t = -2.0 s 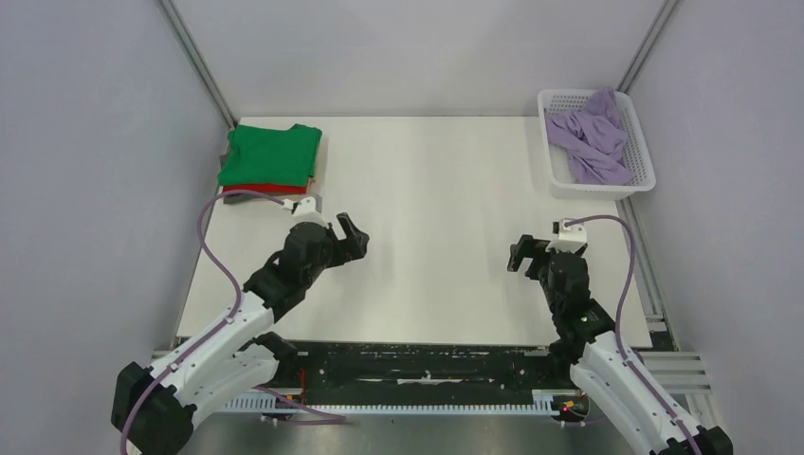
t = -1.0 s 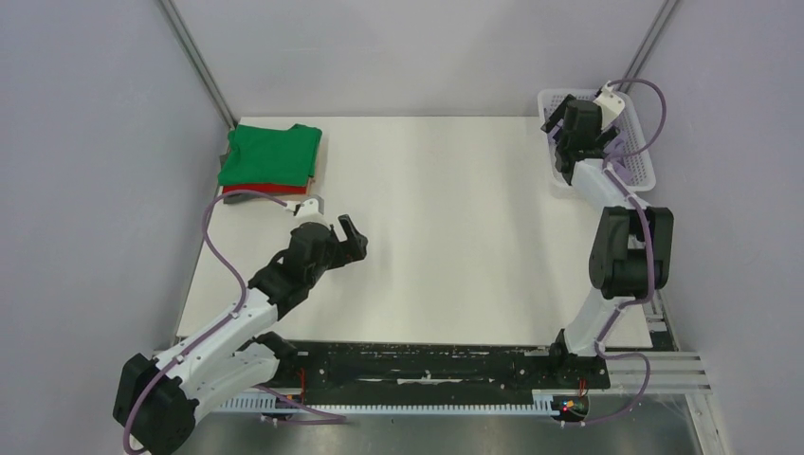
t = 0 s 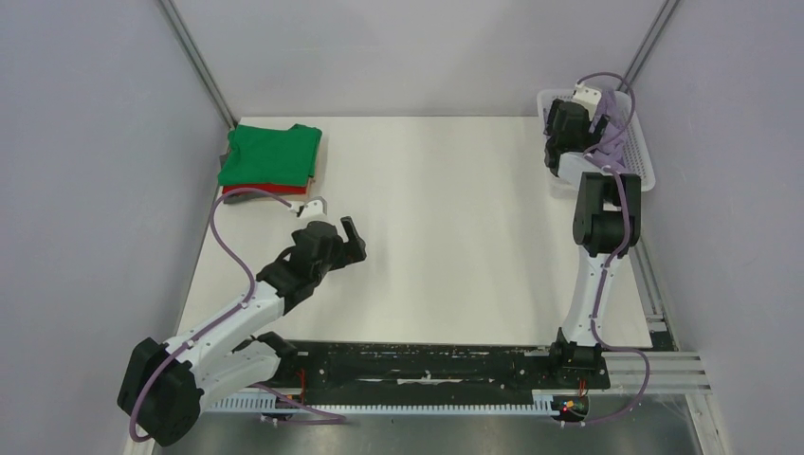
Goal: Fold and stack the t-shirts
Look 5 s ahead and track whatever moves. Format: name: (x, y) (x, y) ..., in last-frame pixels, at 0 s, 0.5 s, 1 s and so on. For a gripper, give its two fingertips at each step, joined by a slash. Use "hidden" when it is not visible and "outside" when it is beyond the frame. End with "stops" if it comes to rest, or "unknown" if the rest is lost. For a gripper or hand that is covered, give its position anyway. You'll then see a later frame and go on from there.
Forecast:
purple t-shirt: (592, 141) (588, 141) (586, 140) (584, 137) (562, 120) (462, 127) (403, 188) (430, 238) stops
robot's left gripper: (330, 250)/(362, 242) (329, 247)/(361, 238) (327, 249)/(359, 240) (326, 248)/(359, 239) (332, 244)/(364, 236) (322, 246)/(352, 235) (298, 262)/(329, 245) (315, 266)/(348, 251) (340, 283)/(366, 271) (358, 269)/(371, 263) (366, 266)/(366, 266)
robot's right gripper: (565, 123)/(597, 133) (563, 133)/(595, 129) (576, 134)/(581, 133) (570, 133)/(571, 133) (591, 52)/(592, 52) (473, 19)/(473, 19) (452, 100)/(458, 95) (494, 187)/(531, 180) (400, 225)/(421, 198) (366, 221)/(380, 195) (368, 227)/(382, 203)

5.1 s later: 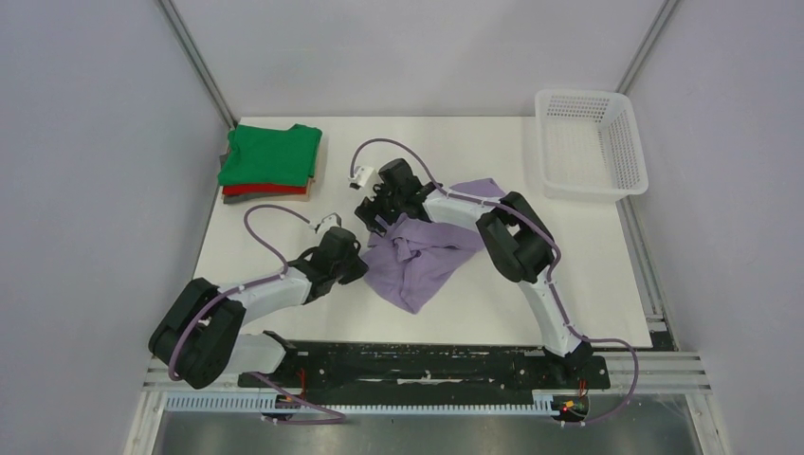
purple t-shirt: (430, 238) (426, 240) (415, 236) (401, 206) (389, 213) (386, 243) (400, 265) (397, 274) stops
robot's left gripper: (365, 266)/(365, 266) (360, 268)/(360, 268) (345, 252)/(345, 252) (287, 188)/(287, 188) (194, 167)/(194, 167) (186, 102)/(186, 102) (306, 151)/(337, 146) (320, 162)/(353, 155) (325, 242)/(355, 231) (321, 237)/(350, 222) (322, 234)/(349, 219)
robot's right gripper: (370, 228)/(383, 204) (379, 216)/(379, 216) (423, 174)/(423, 174) (529, 136)/(530, 136) (617, 108)/(618, 107) (604, 128)/(605, 127) (495, 179)/(504, 175) (469, 179)/(503, 167) (440, 231)/(467, 222) (477, 220)/(507, 220) (529, 218)/(563, 225)

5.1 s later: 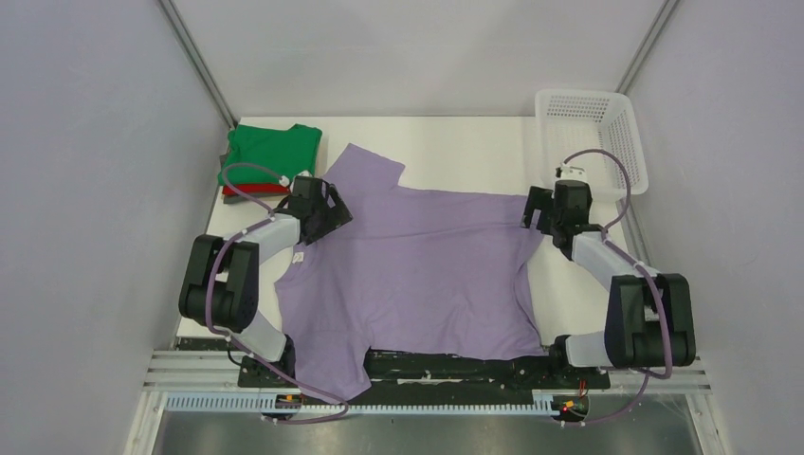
purple t-shirt: (400, 274) (400, 274) (402, 274) (406, 274) (406, 274) (407, 272) (410, 250) (413, 227) stops
robot's left gripper: (323, 234)/(350, 218) (328, 235)/(354, 220) (327, 235)/(354, 220) (327, 236)/(354, 221) (331, 210)/(360, 196) (345, 214)/(374, 203) (350, 183)/(378, 173) (354, 163)/(380, 151) (357, 164)/(385, 155) (337, 233)/(373, 227) (307, 321)/(344, 310)
robot's right gripper: (527, 216)/(561, 223) (467, 262)/(498, 257) (502, 260)/(535, 264) (537, 259)/(572, 269) (494, 226)/(527, 225) (482, 225)/(514, 223) (478, 196)/(509, 195) (478, 168)/(507, 168) (472, 171)/(503, 166) (502, 222)/(538, 224) (509, 227)/(545, 232)

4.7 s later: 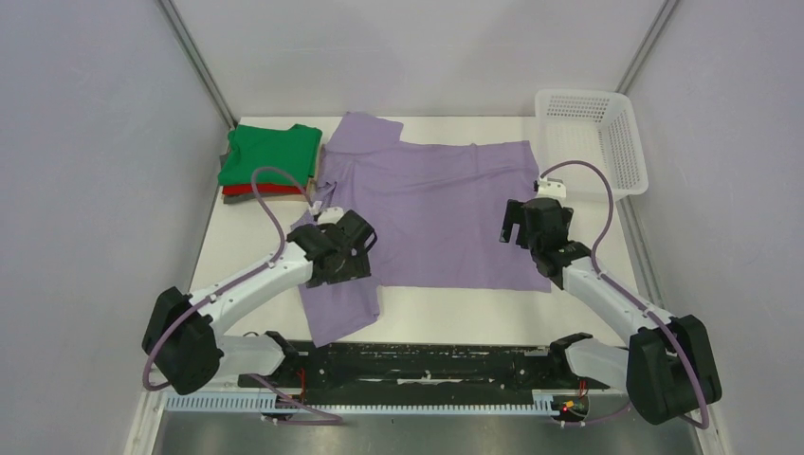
robot's left gripper: (322, 280)/(359, 273) (308, 340)/(340, 325) (315, 342)/(336, 329) (317, 335)/(335, 323) (335, 317)/(335, 317) (334, 315)/(334, 315) (333, 315)/(333, 315) (331, 323)/(331, 323) (329, 336)/(329, 336) (345, 322)/(345, 322) (352, 265)/(352, 265)
robot's right gripper: (508, 226)/(544, 231) (509, 227)/(545, 233) (512, 230)/(548, 235) (514, 229)/(551, 235) (522, 226)/(559, 235) (535, 281)/(566, 293) (535, 283)/(551, 289) (547, 287)/(547, 287) (555, 291)/(556, 291) (550, 288)/(550, 288) (547, 255)/(547, 255)

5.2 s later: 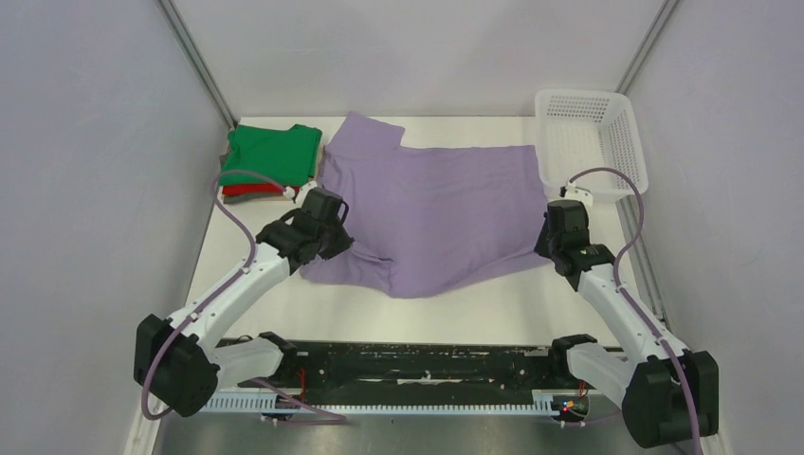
purple t-shirt: (422, 211) (423, 207) (424, 203) (425, 199) (425, 199) (425, 199) (423, 206) (420, 221) (417, 244) (415, 255) (413, 263)
robot's left gripper: (349, 242)/(349, 242) (343, 214)/(343, 214) (345, 193)/(345, 193) (344, 184)/(344, 184) (330, 153)/(361, 145) (343, 205)/(373, 197) (349, 222)/(377, 212) (339, 257)/(367, 244) (332, 283)/(361, 269) (322, 301)/(351, 284) (323, 305)/(351, 287)
robot's right gripper: (545, 241)/(545, 241) (547, 227)/(547, 227) (548, 218)/(548, 218) (552, 214)/(552, 214) (538, 206)/(564, 215) (487, 211)/(521, 215) (466, 242)/(498, 241) (471, 275)/(505, 270) (467, 311)/(500, 302) (468, 330)/(502, 321) (470, 334)/(504, 327)

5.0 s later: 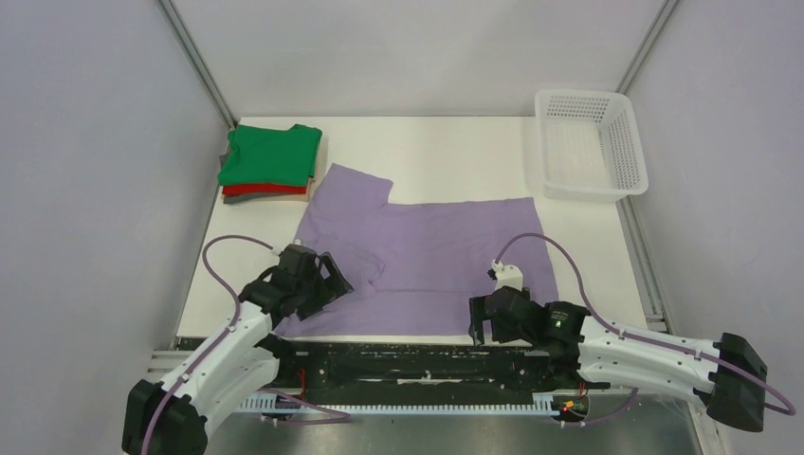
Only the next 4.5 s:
robot's left gripper: (322, 306)/(350, 288) (320, 304)/(349, 286) (321, 231)/(352, 213) (324, 163)/(356, 152) (332, 163)/(354, 158) (335, 165)/(353, 161) (337, 169)/(346, 167) (339, 175)/(339, 175) (341, 181)/(341, 181) (345, 186)/(345, 186)
robot's right gripper: (470, 335)/(504, 327) (476, 335)/(511, 327) (462, 264)/(500, 261) (483, 231)/(519, 232) (482, 238)/(517, 238) (485, 243)/(521, 243) (491, 245)/(527, 245) (502, 233)/(538, 236) (507, 188)/(541, 194) (513, 198)/(542, 202)

